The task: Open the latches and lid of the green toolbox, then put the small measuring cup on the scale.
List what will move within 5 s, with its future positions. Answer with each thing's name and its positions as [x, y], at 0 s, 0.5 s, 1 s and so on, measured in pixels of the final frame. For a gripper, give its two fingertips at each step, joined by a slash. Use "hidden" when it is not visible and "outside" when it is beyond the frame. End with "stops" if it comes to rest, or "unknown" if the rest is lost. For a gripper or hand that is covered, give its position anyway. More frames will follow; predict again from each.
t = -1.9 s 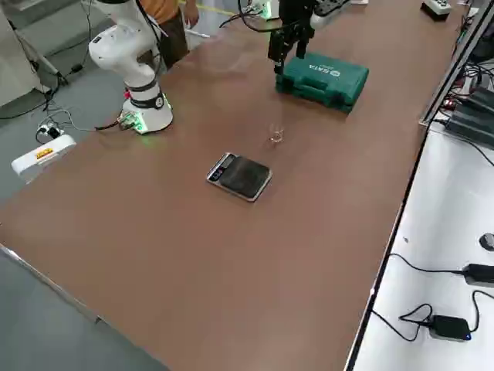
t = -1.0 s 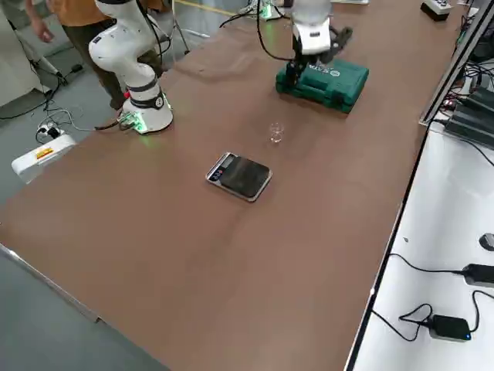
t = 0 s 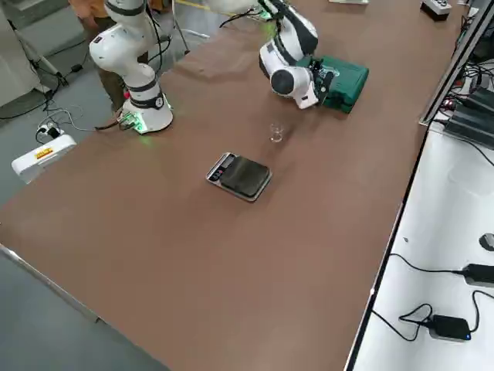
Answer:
green toolbox: [323, 81] [323, 81] [323, 81] [323, 81] [323, 81] [324, 81] [325, 81] [326, 80] [327, 79] [328, 76] [330, 71]
robot's left gripper: outside [363, 11]/[363, 11] [358, 16]/[358, 16] [348, 22]/[348, 22] stops
robot's right gripper: [310, 91]/[318, 69] [307, 98]/[313, 77] [308, 94]/[314, 74] [309, 92]/[314, 76] [310, 91]/[314, 77] [312, 88]/[313, 84] [316, 84]/[317, 80] [320, 76]/[322, 72] [324, 65]/[326, 59] [327, 54]/[332, 44] [331, 41]/[337, 29]

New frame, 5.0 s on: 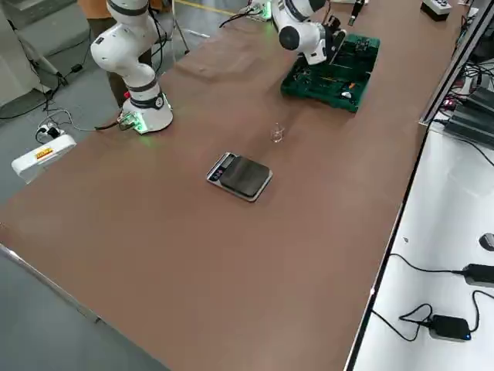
green toolbox: [330, 71] [332, 67] [334, 62] [336, 58] stops
robot's right gripper: [331, 41]/[337, 29] [333, 26]/[340, 14] [334, 11]/outside [336, 10]/outside [341, 10]/outside [349, 26]/[360, 1] [342, 61]/[349, 35] [313, 75]/[322, 51] [297, 65]/[310, 47] [290, 63]/[304, 47] [290, 87]/[304, 72]

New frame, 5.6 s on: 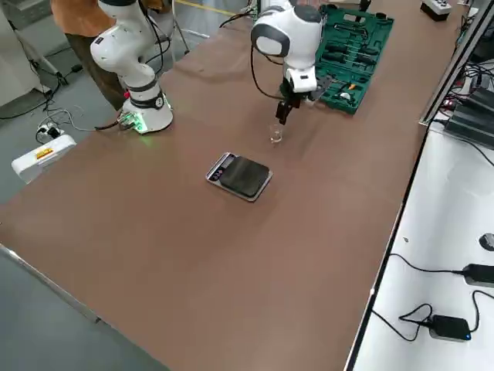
green toolbox: [337, 60] [337, 60] [337, 61] [337, 63] [335, 66] [333, 70] stops
small clear measuring cup: [276, 133] [276, 133] [276, 133] [276, 133] [276, 133] [276, 133] [276, 133] [277, 131] [278, 130] [272, 134] [260, 147]
robot's left gripper: [357, 20]/[357, 20] [358, 20]/[358, 20] [358, 20]/[358, 20] [357, 24]/[357, 24] [356, 27]/[356, 27] [356, 30]/[356, 30] [363, 25]/[362, 24] outside outside outside outside
robot's right gripper: [283, 122]/[296, 107] [281, 121]/[293, 107] [280, 124]/[291, 111] [278, 127]/[288, 115] [278, 127]/[285, 118] [278, 128]/[282, 123] [280, 127]/[281, 126] [281, 128]/[281, 127] [282, 125]/[283, 124] [278, 127]/[279, 126] [259, 142]/[260, 141]

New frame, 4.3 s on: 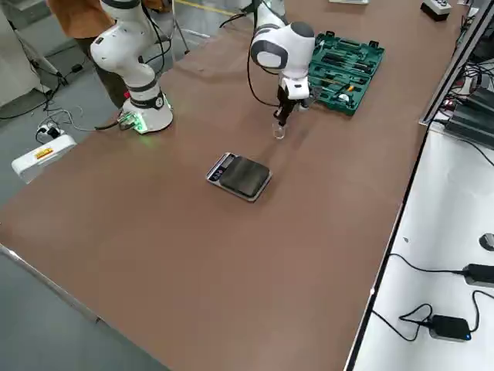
small clear measuring cup: [279, 129] [263, 142] [254, 154] [246, 165] [244, 168] stops
robot's right gripper: [282, 124]/[283, 124] [266, 135]/[267, 134] [252, 153]/[253, 152] [249, 157]/[250, 156] [246, 161]/[247, 160] [245, 162]/[246, 161] [244, 164]/[246, 161] [244, 164]/[246, 160] [244, 163]/[247, 158] [246, 157]/[254, 146] [258, 115]/[271, 99]

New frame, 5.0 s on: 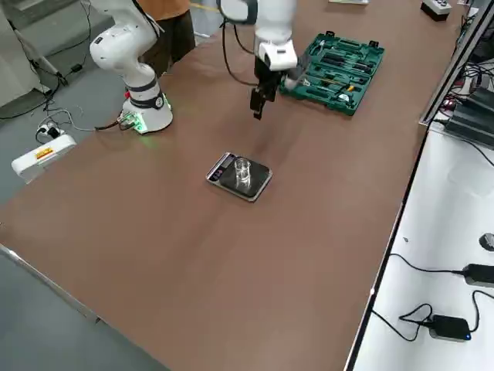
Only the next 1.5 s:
robot's right gripper: [258, 115]/[271, 99] [269, 64]/[283, 49] [282, 50]/[298, 35] [277, 53]/[297, 38]

